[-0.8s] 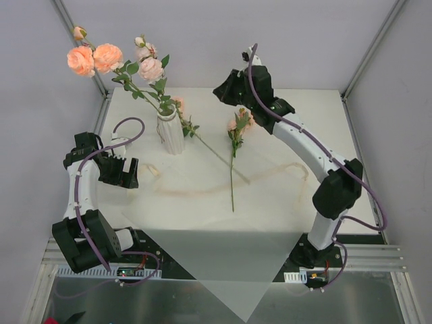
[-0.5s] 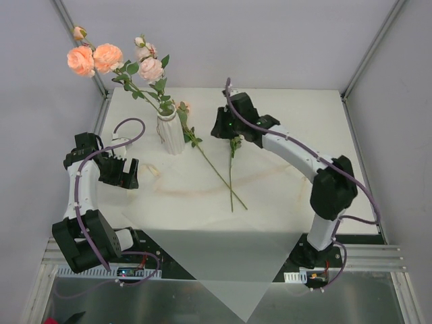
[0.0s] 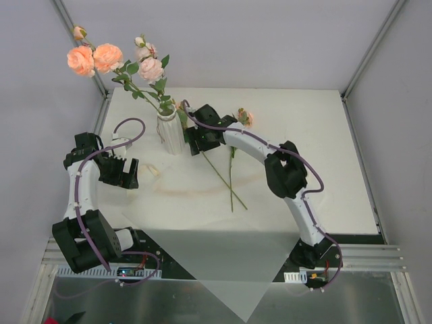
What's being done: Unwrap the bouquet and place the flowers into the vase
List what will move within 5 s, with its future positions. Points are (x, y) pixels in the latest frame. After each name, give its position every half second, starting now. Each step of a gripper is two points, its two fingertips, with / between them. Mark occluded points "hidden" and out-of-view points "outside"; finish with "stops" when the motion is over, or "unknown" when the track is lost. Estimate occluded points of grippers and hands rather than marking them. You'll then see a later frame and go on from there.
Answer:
long peach rose stem: (205, 147) (205, 147) (205, 148) (212, 92) (186, 38) (166, 17) (164, 39) (161, 62) (161, 70) (167, 68) (170, 66)
robot's right gripper: (194, 154)/(207, 149) (201, 153)/(208, 150) (205, 151)/(205, 151) (217, 104)/(218, 104) (190, 41)/(191, 41) (164, 33)/(164, 33) (161, 49)/(162, 48) (161, 73)/(161, 73) (163, 117)/(177, 105) (213, 117)/(225, 113) (226, 147)/(241, 143)

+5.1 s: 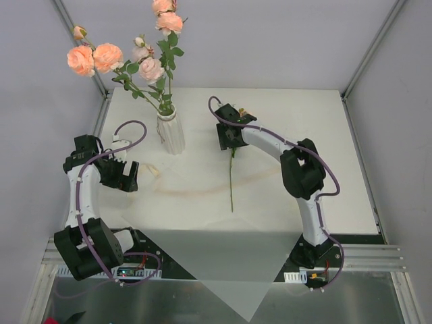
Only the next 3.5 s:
shorter peach rose stem with bud: (236, 151) (236, 151) (236, 143) (222, 69) (170, 43) (170, 47) (169, 68) (167, 82)
robot's right gripper: (227, 148)/(241, 145) (231, 152)/(237, 152) (234, 144)/(234, 144) (208, 76)/(209, 76) (159, 48)/(160, 48) (159, 54)/(160, 53) (158, 70)/(159, 70) (155, 100)/(170, 89)

